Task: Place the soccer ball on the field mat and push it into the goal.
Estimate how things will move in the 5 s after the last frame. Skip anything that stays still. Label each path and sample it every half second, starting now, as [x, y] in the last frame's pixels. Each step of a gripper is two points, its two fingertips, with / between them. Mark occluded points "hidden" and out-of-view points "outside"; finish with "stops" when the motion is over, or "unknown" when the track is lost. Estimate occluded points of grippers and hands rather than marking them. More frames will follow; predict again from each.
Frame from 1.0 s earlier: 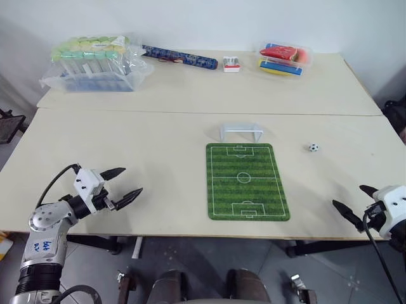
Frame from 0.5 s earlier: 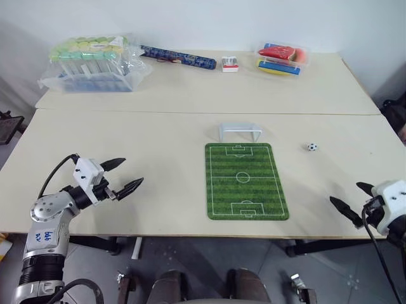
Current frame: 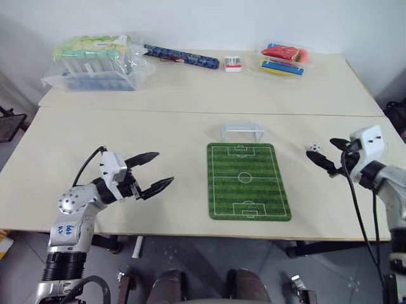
small black-and-white soccer ball: [313, 147] [313, 147] [313, 147] [308, 150] [258, 190] [245, 201] [247, 203] [247, 204] [246, 210] stops
left gripper: [159, 153]/[174, 177] [185, 157]/[196, 185] [187, 163]/[197, 192] [184, 163]/[193, 192] [159, 173]/[168, 200] [149, 181]/[158, 208] [149, 179]/[159, 206] [149, 175]/[159, 201] stops
right gripper: [306, 151]/[329, 140] [296, 145]/[318, 136] [294, 149]/[314, 140] [296, 149]/[303, 145] [248, 196]/[249, 186] [237, 208]/[236, 197] [239, 209]/[237, 199] [239, 210]/[237, 200] [239, 217]/[236, 199] [237, 215]/[233, 199] [240, 230]/[239, 226]

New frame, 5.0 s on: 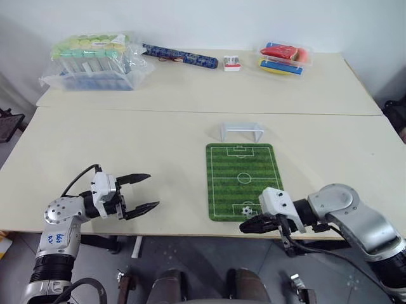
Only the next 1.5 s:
small black-and-white soccer ball: [247, 210] [242, 177] [235, 136] [232, 128]
left gripper: [151, 175]/[160, 202] [152, 170]/[160, 197] [154, 146]/[166, 171] [135, 151]/[149, 174]
right gripper: [240, 230]/[239, 226] [245, 181]/[245, 179] [261, 152]/[262, 147] [290, 171]/[296, 155]

